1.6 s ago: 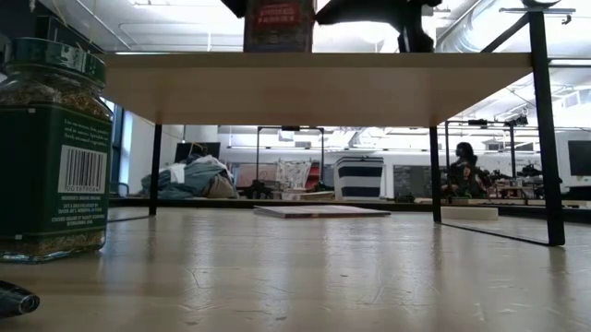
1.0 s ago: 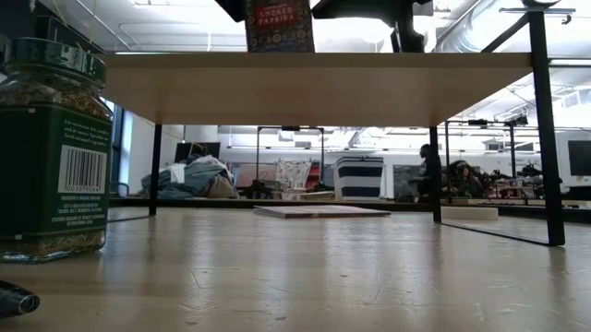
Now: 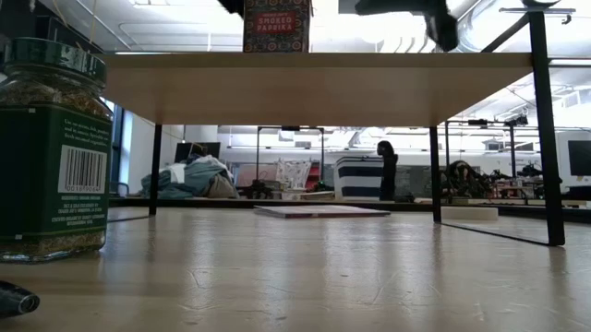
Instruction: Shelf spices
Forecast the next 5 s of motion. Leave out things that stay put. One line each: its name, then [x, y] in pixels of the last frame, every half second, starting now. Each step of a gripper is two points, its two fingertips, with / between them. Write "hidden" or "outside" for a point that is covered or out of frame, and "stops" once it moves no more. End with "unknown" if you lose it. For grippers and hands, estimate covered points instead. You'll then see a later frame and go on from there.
smoked paprika tin: [277, 28] hidden hidden hidden [222, 66] [232, 118] [237, 181] stops
robot's left gripper: [252, 23]/[236, 13] [273, 34]/[261, 6] [292, 61]/[285, 35] outside [238, 24]/outside [276, 105]/[208, 62] [279, 8]/outside [287, 15]/outside outside [255, 4]/outside [253, 11]/outside
robot's right gripper: [357, 12]/[357, 12] [376, 4]/[376, 4] [378, 8]/[378, 8] [380, 4]/[380, 4] [380, 1]/[380, 1] outside outside [402, 2]/[400, 19] [422, 47]/[399, 72] [393, 91]/[377, 101] [394, 110]/[384, 114]

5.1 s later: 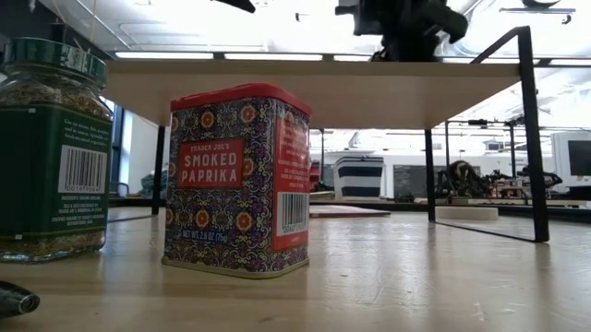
robot's left gripper: [254, 11]/outside outside outside outside outside outside outside outside outside outside outside
robot's right gripper: [390, 113]/[385, 115] [357, 65]/[357, 66] outside outside outside outside outside outside outside outside outside

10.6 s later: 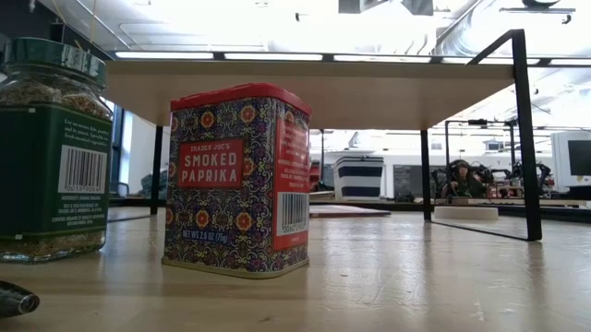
wooden shelf with black metal legs: [294, 119] [294, 119] [294, 119] [294, 119] [294, 119] [294, 119] [294, 119] [294, 119] [294, 119] [294, 119] [279, 120]

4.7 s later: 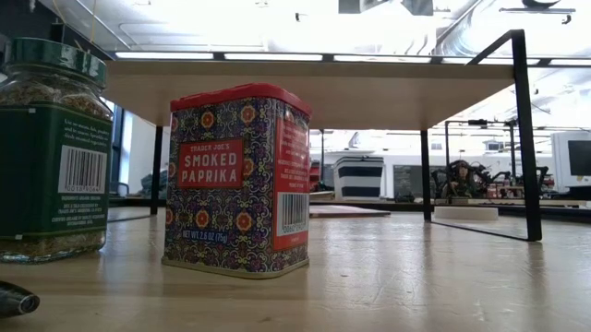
taco seasoning packet: hidden hidden [369, 127] [361, 122] [344, 106] [349, 113] [341, 118] [373, 188] [399, 233] stops
wooden shelf with black metal legs: [294, 119] [270, 120] [246, 122] [234, 130] [228, 135] stops
robot's right gripper: outside [425, 19]/[425, 19] [352, 63]/[352, 64] [346, 87]/[346, 87] [347, 72]/[347, 72] [353, 81]/[353, 81] [328, 60]/[328, 60] [316, 66]/[322, 78] [313, 22]/[320, 39] outside outside

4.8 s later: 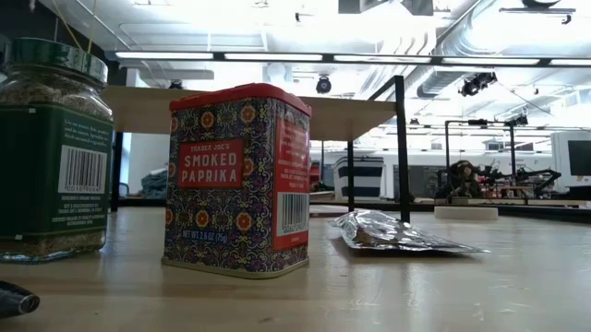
wooden shelf with black metal legs: [228, 135] [228, 135] [241, 135] [256, 135] [272, 135] [278, 136] stops
robot's left gripper: outside outside [153, 23]/[153, 23] [180, 59]/[180, 59] [192, 59]/[192, 59] [176, 58]/[176, 58] [136, 67]/[136, 67] [108, 106]/[108, 106] [116, 112]/[116, 112] [137, 114]/[137, 114] [149, 122]/[149, 122]
robot's right gripper: outside [342, 40]/[342, 40] [325, 83]/[325, 83] [340, 111]/[340, 111] [374, 124]/[374, 124] [370, 96]/[370, 96] [421, 74]/[421, 74] [433, 99]/[433, 99] [424, 112]/[424, 112] [417, 104]/[417, 104] [417, 99]/[417, 99]

